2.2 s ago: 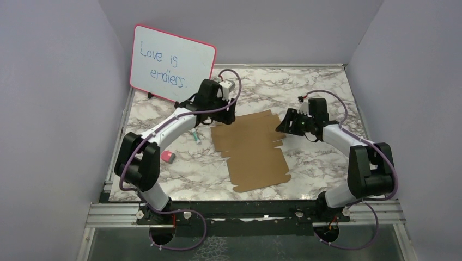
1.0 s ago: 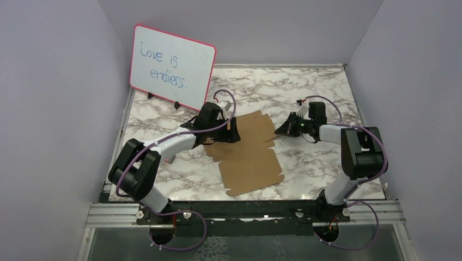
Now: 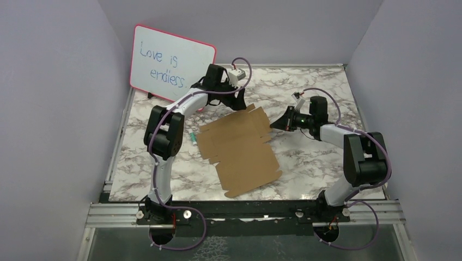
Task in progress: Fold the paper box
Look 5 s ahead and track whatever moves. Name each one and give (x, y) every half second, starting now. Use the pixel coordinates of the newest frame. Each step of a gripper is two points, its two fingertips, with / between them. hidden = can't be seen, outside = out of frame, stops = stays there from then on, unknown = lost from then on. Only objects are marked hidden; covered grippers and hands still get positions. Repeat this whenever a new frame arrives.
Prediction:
robot's left gripper: (237, 101)/(245, 107) (240, 110)/(242, 112) (240, 111)/(240, 111) (240, 111)/(240, 111) (240, 111)/(240, 111) (240, 111)/(240, 111) (239, 110)/(239, 110) (238, 110)/(238, 110) (238, 109)/(238, 109) (239, 105)/(239, 105) (241, 101)/(241, 101)
robot's right gripper: (271, 125)/(271, 125) (270, 125)/(270, 125) (270, 125)/(271, 125) (270, 130)/(275, 131) (268, 139)/(273, 141) (265, 142)/(267, 142) (264, 142)/(264, 142) (260, 140)/(260, 140) (262, 137)/(264, 136) (257, 129)/(264, 127) (244, 137)/(249, 135)

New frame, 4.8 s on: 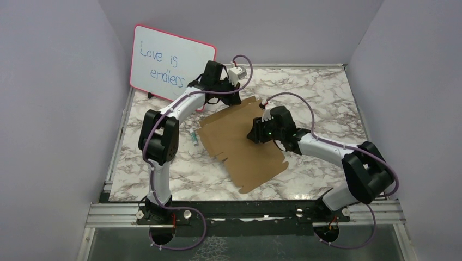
robot's left gripper: (241, 102)/(241, 102) (244, 103)/(244, 103) (246, 103)/(246, 103) (250, 106)/(250, 106) (250, 109)/(250, 109) (241, 108)/(241, 108) (240, 109)/(240, 109) (245, 109)/(245, 109) (247, 110)/(247, 110) (238, 99)/(239, 100) (207, 107)/(222, 109)
robot's right gripper: (248, 136)/(253, 134) (241, 137)/(246, 136) (240, 135)/(244, 134) (240, 135)/(244, 134) (239, 134)/(244, 133) (245, 138)/(250, 137) (249, 146)/(254, 145) (245, 140)/(250, 140) (243, 137)/(248, 137) (248, 140)/(254, 140) (250, 142)/(257, 142)

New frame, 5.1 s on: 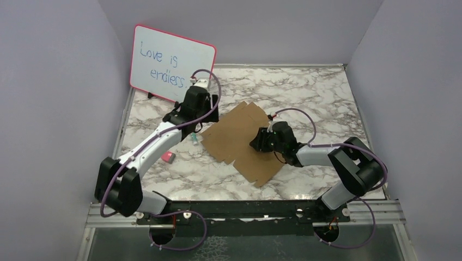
brown cardboard box blank: (245, 143) (247, 143) (246, 143) (249, 143) (249, 146) (246, 147) (245, 146) (245, 144) (245, 145) (245, 146) (245, 152)
robot's left gripper: (203, 112)/(218, 112) (200, 147)/(212, 143) (209, 153)/(215, 149) (217, 143)/(217, 143) (216, 139)/(216, 139) (216, 135)/(216, 135) (215, 130)/(215, 130) (215, 127)/(215, 127) (216, 126)/(216, 126) (216, 126)/(216, 126) (215, 131)/(215, 131)
robot's right gripper: (251, 143)/(257, 142) (249, 138)/(256, 136) (248, 142)/(255, 140) (247, 145)/(254, 143) (232, 133)/(237, 131) (230, 136)/(235, 134) (231, 116)/(237, 110) (245, 110)/(251, 100) (247, 112)/(250, 104) (249, 111)/(250, 110) (251, 118)/(251, 118)

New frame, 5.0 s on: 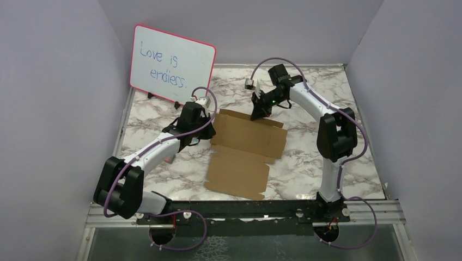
brown cardboard box blank: (245, 152) (244, 149) (247, 145) (250, 141) (250, 141) (251, 140) (251, 142) stops
robot's left gripper: (214, 132)/(215, 132) (206, 127)/(213, 126) (205, 116)/(218, 113) (209, 95)/(223, 95) (223, 102)/(233, 102) (230, 108)/(238, 108) (221, 118)/(232, 117) (212, 132)/(224, 130) (216, 139)/(226, 135) (226, 138)/(235, 137) (227, 138)/(236, 138)
robot's right gripper: (252, 118)/(252, 118) (251, 117)/(251, 117) (253, 115)/(253, 115) (255, 110)/(255, 110) (254, 109)/(254, 109) (253, 108)/(253, 108) (252, 111)/(252, 111) stops

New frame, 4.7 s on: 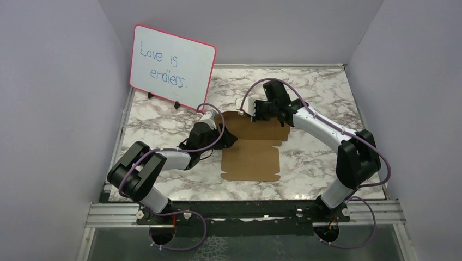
robot's left gripper: (228, 138)/(237, 137) (225, 136)/(235, 137) (214, 127)/(226, 128) (198, 116)/(209, 114) (207, 116)/(218, 116) (214, 120)/(220, 120) (216, 120)/(219, 120) (219, 123)/(219, 123) (221, 125)/(221, 126) (226, 128)/(226, 128) (224, 132)/(227, 133)

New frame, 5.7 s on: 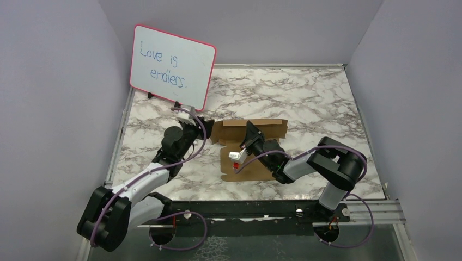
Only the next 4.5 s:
robot's left gripper: (205, 117)/(213, 119) (196, 122)/(204, 122) (209, 126)/(216, 128) (212, 128)/(219, 130) (216, 132)/(224, 136) (220, 136)/(229, 141) (220, 138)/(229, 143) (222, 140)/(231, 146) (226, 139)/(236, 144) (223, 133)/(230, 136)

